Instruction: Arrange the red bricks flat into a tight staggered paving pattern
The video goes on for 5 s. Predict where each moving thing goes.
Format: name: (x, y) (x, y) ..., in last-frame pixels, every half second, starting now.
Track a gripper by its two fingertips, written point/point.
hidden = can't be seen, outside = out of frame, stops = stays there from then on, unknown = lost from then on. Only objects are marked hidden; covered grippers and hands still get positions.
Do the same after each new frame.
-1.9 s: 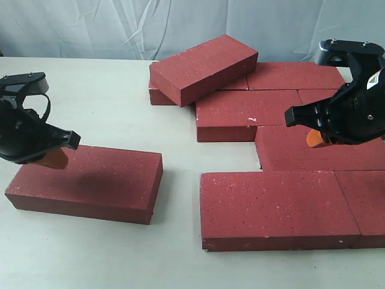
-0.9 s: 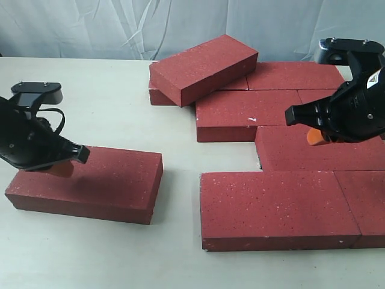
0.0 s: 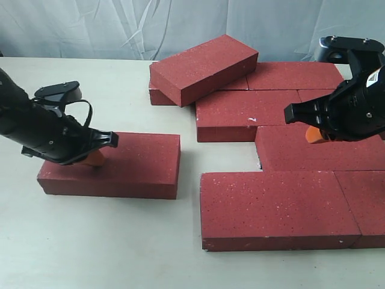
red brick: (111, 164) (131, 160) (138, 158) (138, 157) (138, 157) (138, 157) (138, 157) (138, 157) (138, 154) stops
robot's left gripper: (101, 166)/(102, 166) (121, 157)/(122, 157) (132, 153)/(133, 153) (137, 134)/(137, 134) (169, 187)/(169, 187) (190, 187)/(190, 187) (194, 186)/(195, 186) (179, 189)/(179, 189) (183, 180)/(183, 180) (200, 171)/(200, 171) (150, 141)/(151, 141)

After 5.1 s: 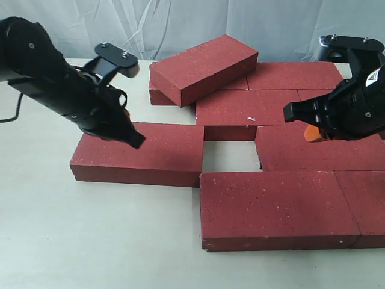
red brick: (138, 153) (138, 153) (138, 153) (155, 154) (186, 154) (197, 153) (200, 155) stops
robot's left gripper: (133, 136)/(133, 136) (77, 124)/(77, 124) (66, 144)/(66, 144) (97, 152)/(98, 152) (128, 149)/(128, 149) (136, 150)/(136, 150) (138, 157)/(138, 157) (125, 163)/(125, 163) (103, 138)/(103, 138) (71, 96)/(71, 96) (70, 92)/(70, 92)

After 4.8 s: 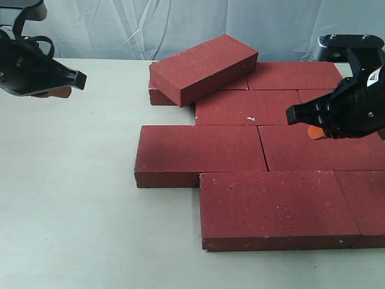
red brick: (203, 69) (203, 69) (203, 69) (203, 69) (203, 69) (203, 69) (201, 68) (203, 69) (202, 69) (197, 71) (191, 73)
robot's left gripper: (70, 92)/(70, 93) (70, 73)/(70, 73) (63, 80)/(64, 80) (71, 88)/(71, 88) (89, 100)/(89, 100) (89, 96)/(89, 96) (89, 97)/(90, 97) (105, 93)/(105, 93) (132, 78)/(132, 78) (131, 75)/(131, 74) (128, 76)/(128, 76)
robot's right gripper: (312, 134)/(312, 134) (307, 142)/(307, 142) (292, 121)/(292, 121) (269, 90)/(269, 90) (249, 57)/(249, 57) (177, 71)/(177, 71) (147, 81)/(147, 81) (238, 36)/(238, 36) (265, 28)/(265, 28) (260, 42)/(260, 42) (241, 60)/(241, 60)

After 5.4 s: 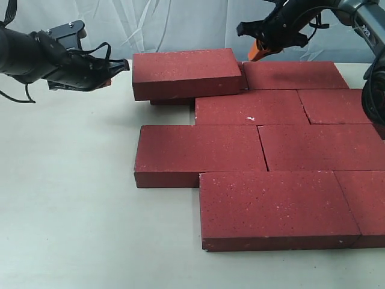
red brick: (186, 74) (148, 86) (109, 99) (70, 111) (77, 112) (83, 113) (90, 114) stops
robot's left gripper: (109, 82)/(109, 82) (130, 82)/(130, 82) (82, 78)/(82, 78) (12, 113)/(12, 113) (14, 113)/(15, 113) (11, 110)/(11, 109) (35, 105)/(35, 105) (33, 102)/(33, 102) (19, 106)/(19, 106) (26, 122)/(26, 122) (29, 122)/(29, 122)
robot's right gripper: (252, 58)/(252, 58) (239, 71)/(239, 71) (192, 68)/(192, 68) (131, 112)/(131, 112) (137, 110)/(137, 110) (157, 96)/(157, 96) (161, 54)/(161, 54) (159, 74)/(159, 74) (152, 117)/(152, 117) (145, 125)/(145, 125) (173, 102)/(173, 102)

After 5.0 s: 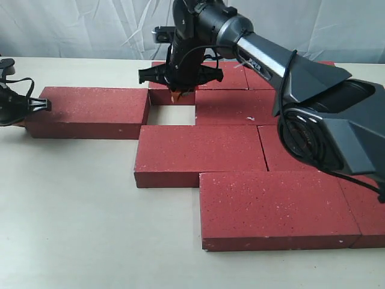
red brick: (88, 112) (86, 112) (86, 112) (92, 112) (94, 113) (94, 113) (94, 113) (94, 113) (94, 113) (95, 113) (108, 113)
robot's left gripper: (29, 122)/(29, 122) (30, 122)/(31, 122) (26, 115)/(27, 115) (36, 120)/(36, 120) (22, 115)/(22, 115) (22, 107)/(22, 107) outside outside outside (10, 95)/(11, 95) (27, 111)/(27, 111)
robot's right gripper: (173, 102)/(173, 102) (164, 90)/(164, 90) (140, 115)/(140, 115) (159, 118)/(159, 118) (167, 78)/(167, 78) (169, 59)/(169, 59) (202, 86)/(202, 86) (293, 90)/(293, 90) (329, 96)/(329, 96) (318, 92)/(318, 92) (318, 90)/(318, 90)

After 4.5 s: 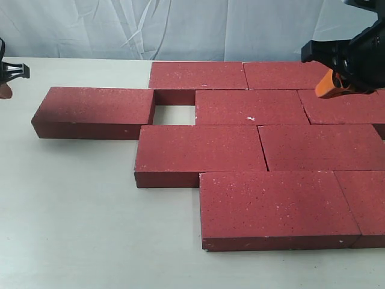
red brick: (94, 113) (107, 113) (120, 113) (136, 113) (139, 115) stops
robot's left gripper: (9, 93)/(10, 93) (25, 111)/(26, 111) (62, 111)/(63, 111) (87, 113)/(87, 113) (72, 117)/(72, 117) (59, 113)/(59, 112) (30, 118)/(31, 118) (28, 99)/(28, 99) (42, 102)/(43, 102) (29, 88)/(30, 88) (29, 88)/(29, 89)
robot's right gripper: (318, 92)/(318, 92) (318, 90)/(318, 90) (318, 89)/(318, 89) (318, 89)/(318, 89) (318, 90)/(318, 90) (315, 91)/(315, 91) (315, 93)/(315, 93) (322, 98)/(322, 98) (351, 105)/(351, 105) outside outside

